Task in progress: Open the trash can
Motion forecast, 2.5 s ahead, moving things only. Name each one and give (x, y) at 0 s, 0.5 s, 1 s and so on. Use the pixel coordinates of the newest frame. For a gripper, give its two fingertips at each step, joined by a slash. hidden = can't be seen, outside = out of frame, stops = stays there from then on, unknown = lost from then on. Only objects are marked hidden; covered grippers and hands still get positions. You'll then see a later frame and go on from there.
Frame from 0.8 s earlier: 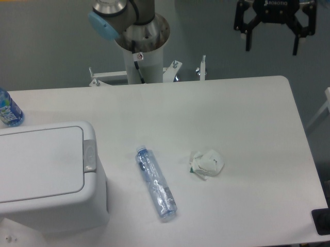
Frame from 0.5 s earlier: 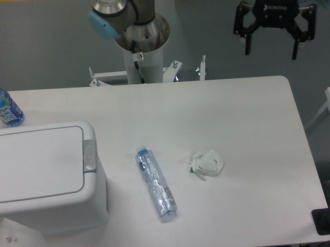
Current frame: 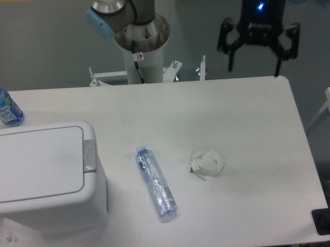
gripper: (279, 71)/(236, 67) (215, 112)/(177, 107) (182, 137)/(144, 131) (151, 156)/(112, 149) (137, 160)/(98, 152) (134, 163)/(95, 155)

